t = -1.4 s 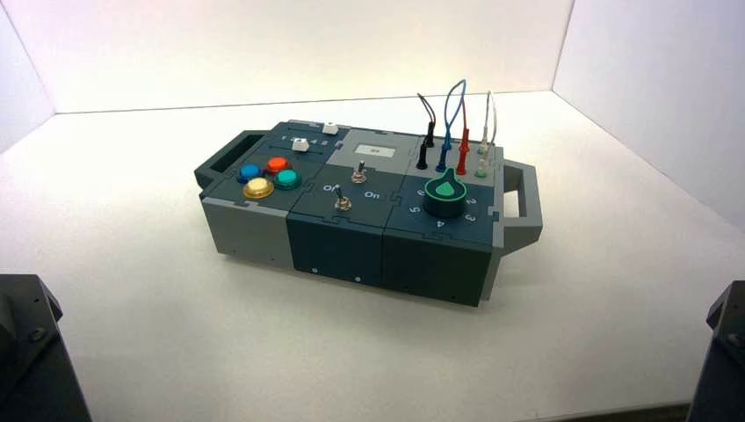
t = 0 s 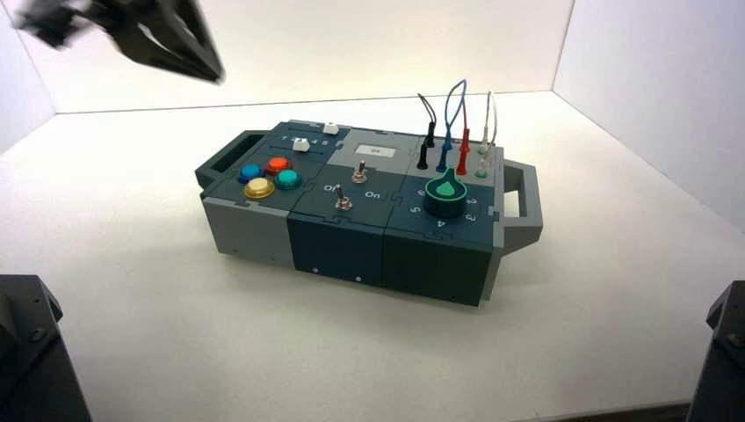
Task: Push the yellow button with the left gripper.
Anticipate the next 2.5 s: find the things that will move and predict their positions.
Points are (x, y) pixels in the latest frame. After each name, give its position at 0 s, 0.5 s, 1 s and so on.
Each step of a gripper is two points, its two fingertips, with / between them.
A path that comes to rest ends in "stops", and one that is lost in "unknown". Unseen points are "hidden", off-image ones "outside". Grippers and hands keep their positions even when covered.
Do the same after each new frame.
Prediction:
left gripper: (218, 83)/(223, 79) (246, 150)/(251, 148) (251, 169)/(257, 166) (250, 184)/(256, 181) (249, 175)/(255, 173) (248, 167)/(254, 164)

